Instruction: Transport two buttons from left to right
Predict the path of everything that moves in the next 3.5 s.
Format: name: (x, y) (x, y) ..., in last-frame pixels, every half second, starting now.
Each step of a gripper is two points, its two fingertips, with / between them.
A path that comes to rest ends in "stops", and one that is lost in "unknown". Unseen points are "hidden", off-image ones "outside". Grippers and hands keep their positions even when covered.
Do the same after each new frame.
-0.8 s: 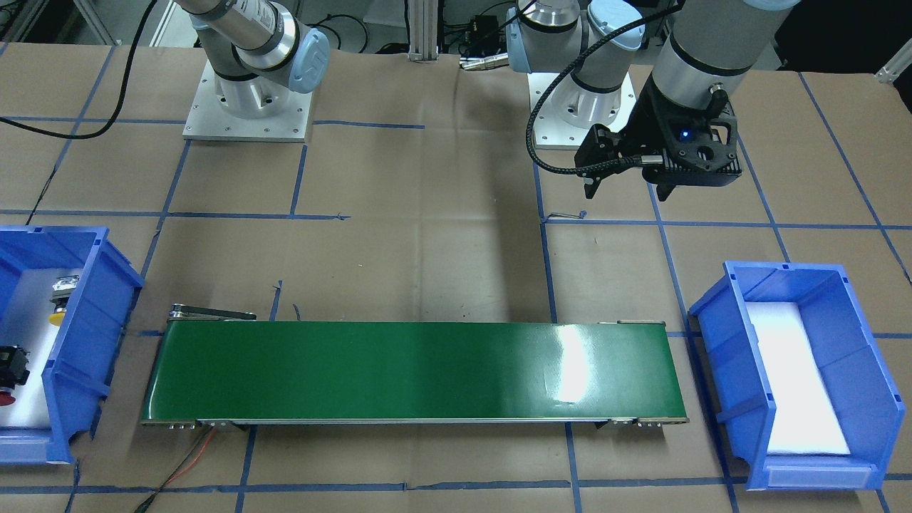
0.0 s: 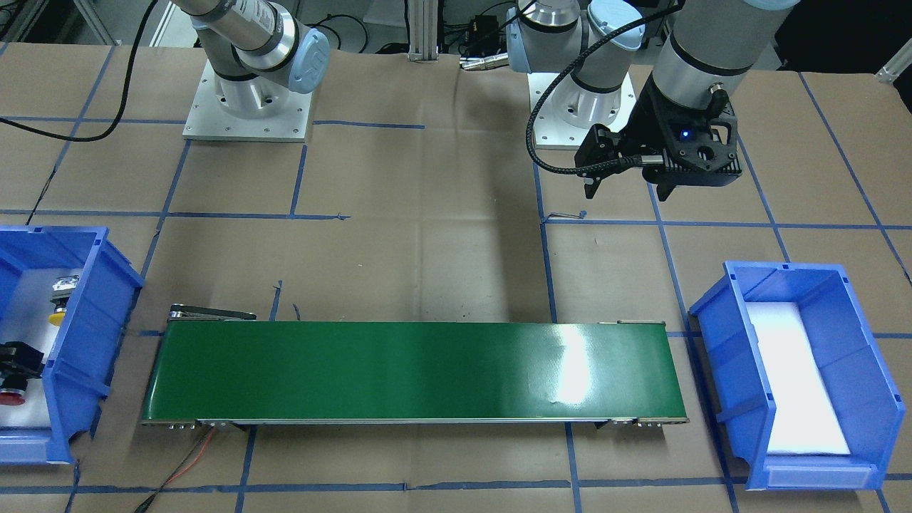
robot's right gripper: (36, 372)/outside outside (49, 324)/outside (176, 221)/(89, 217) (217, 165)/(140, 159) (246, 174)/(173, 168) stops

